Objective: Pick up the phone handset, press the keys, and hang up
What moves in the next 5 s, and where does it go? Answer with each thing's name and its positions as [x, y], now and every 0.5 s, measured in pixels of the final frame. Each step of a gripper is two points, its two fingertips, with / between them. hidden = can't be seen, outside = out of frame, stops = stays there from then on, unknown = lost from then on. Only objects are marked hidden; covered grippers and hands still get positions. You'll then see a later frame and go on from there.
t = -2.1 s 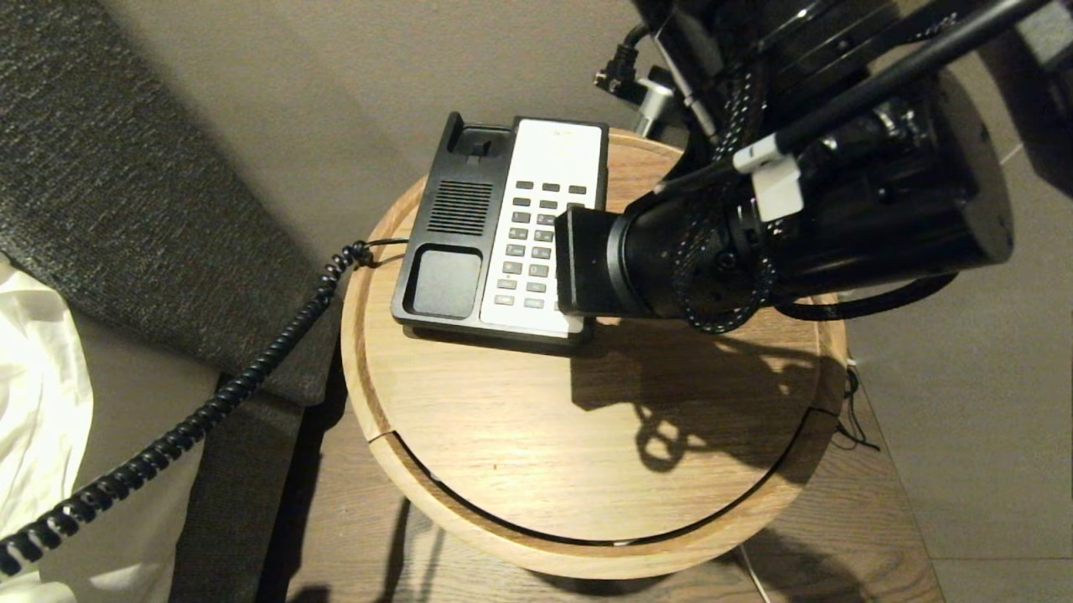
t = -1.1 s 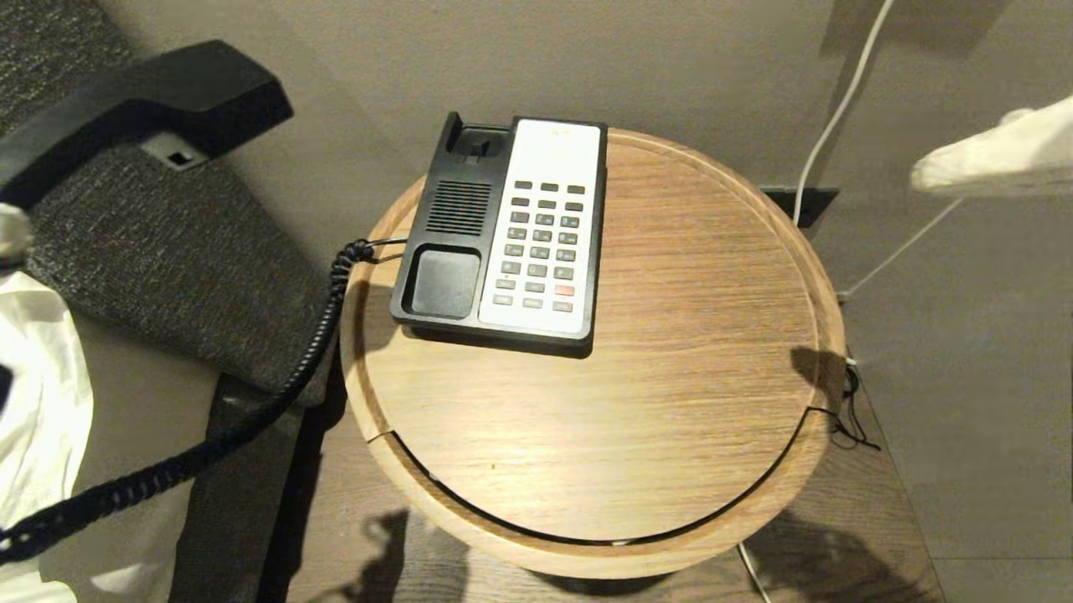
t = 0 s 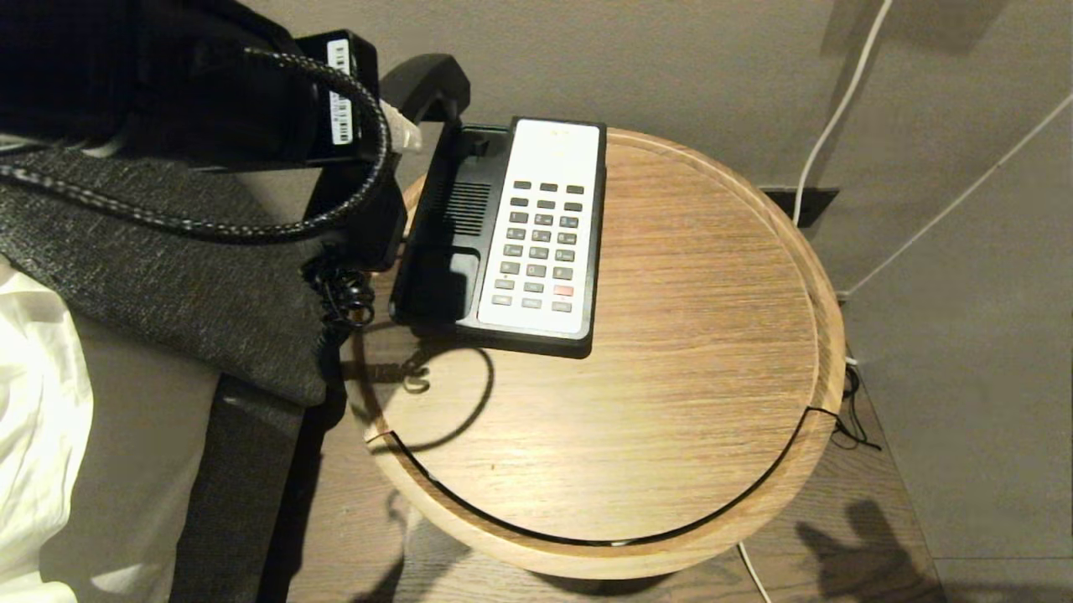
black phone handset: [391, 161] [412, 171] [436, 173] [445, 185] [447, 197] [450, 204] stops
robot's left gripper: [364, 140]/[413, 137] [396, 146]/[443, 144] [416, 141]/[465, 139] [424, 160]/[472, 158] [425, 167]/[473, 167] [430, 186]/[477, 187] [405, 188]/[498, 190] [374, 192]/[443, 190] [220, 181]/[226, 179] outside outside
robot's right gripper: outside outside outside outside outside outside outside outside [988, 222]/[990, 223] [671, 271]/[674, 272] [589, 304]/[592, 304]

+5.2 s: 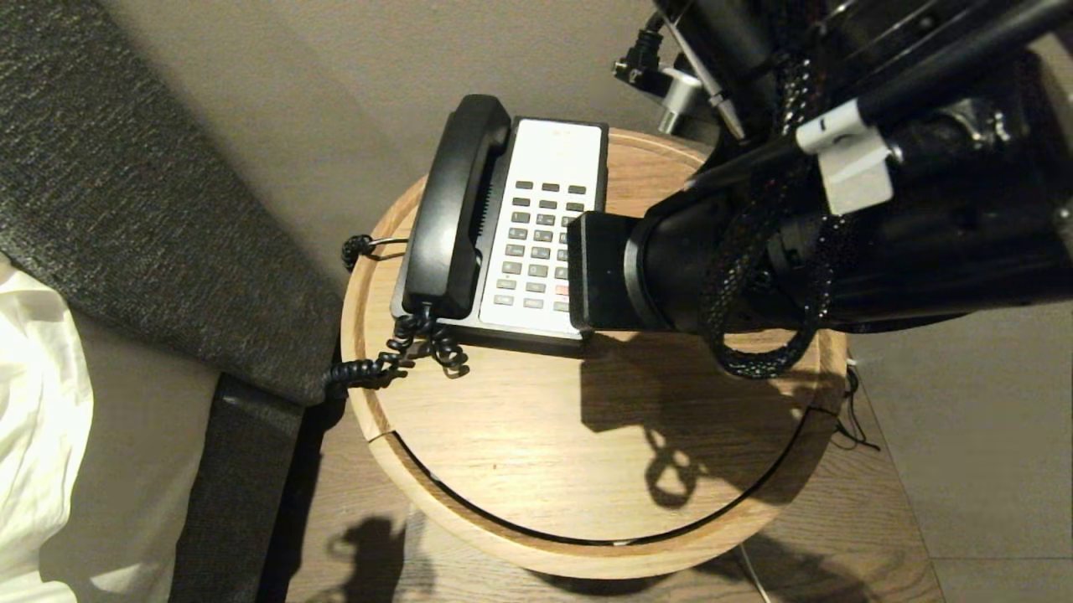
robot's right gripper: [584, 301]/[587, 301] [577, 301]/[580, 301] [571, 297]/[574, 297] [565, 295]/[568, 295] [565, 299]/[568, 299] [571, 292]/[574, 293] [650, 256]/[652, 256] [955, 194]/[958, 196] outside outside outside

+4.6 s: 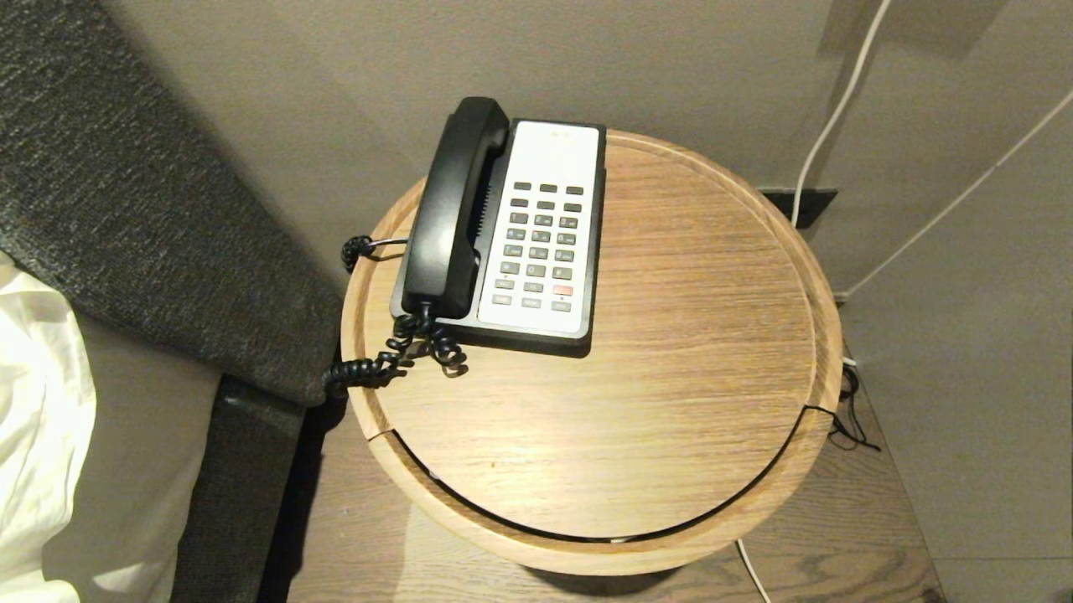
black phone handset: [453, 206] [453, 206] [453, 206] [453, 206] [453, 206] [453, 206] [453, 206] [453, 206] [453, 206] [457, 214] [464, 226]

